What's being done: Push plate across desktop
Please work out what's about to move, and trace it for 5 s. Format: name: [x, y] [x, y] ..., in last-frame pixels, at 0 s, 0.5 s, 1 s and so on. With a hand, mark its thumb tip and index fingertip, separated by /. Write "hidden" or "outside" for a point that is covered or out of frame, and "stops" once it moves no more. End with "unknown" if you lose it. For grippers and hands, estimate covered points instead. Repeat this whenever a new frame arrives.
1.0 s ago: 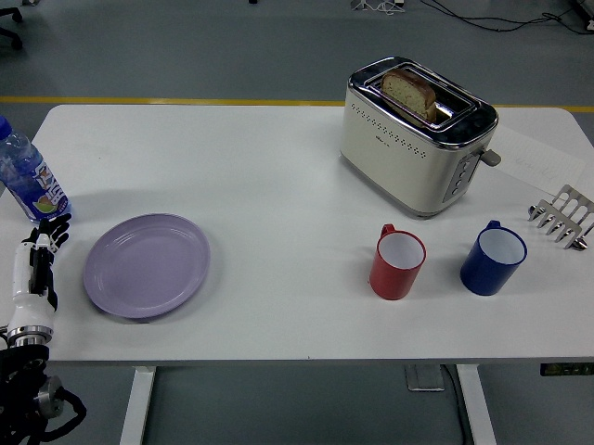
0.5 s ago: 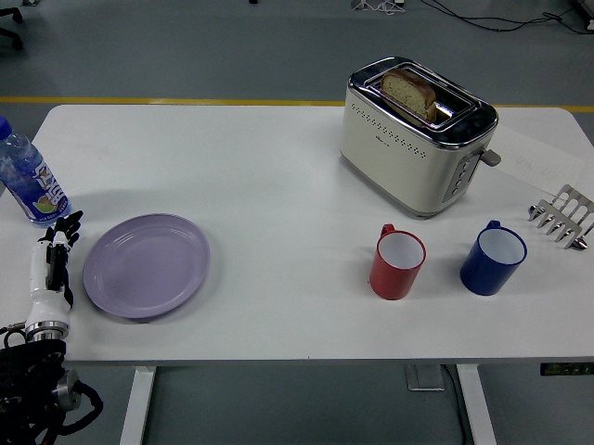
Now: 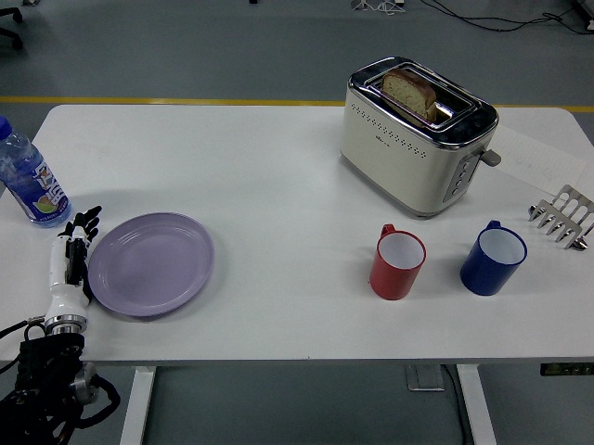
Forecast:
purple plate: [151, 264] [171, 256] [193, 251] [211, 248] [229, 248] [247, 249] [265, 252] [282, 257] [290, 261] stops
black and white robot hand: [80, 214]/[100, 207] [106, 211]/[127, 204] [132, 206]/[149, 197] [152, 202]/[166, 193] [173, 202]/[187, 193] [192, 203]/[207, 194] [212, 203]/[227, 195] [230, 207]/[245, 199] [237, 208]/[253, 199] [213, 199]/[228, 190] [112, 175]/[141, 166]

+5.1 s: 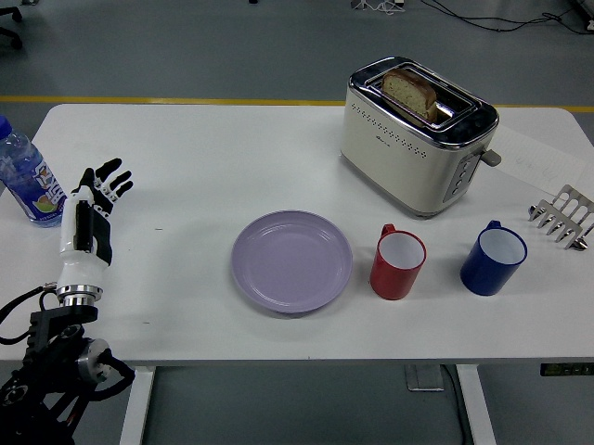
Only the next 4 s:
black and white robot hand: [89, 170]/[121, 160] [26, 183]/[61, 174] [4, 193]/[35, 183] [19, 201]/[53, 191] [24, 207]/[59, 197] stops

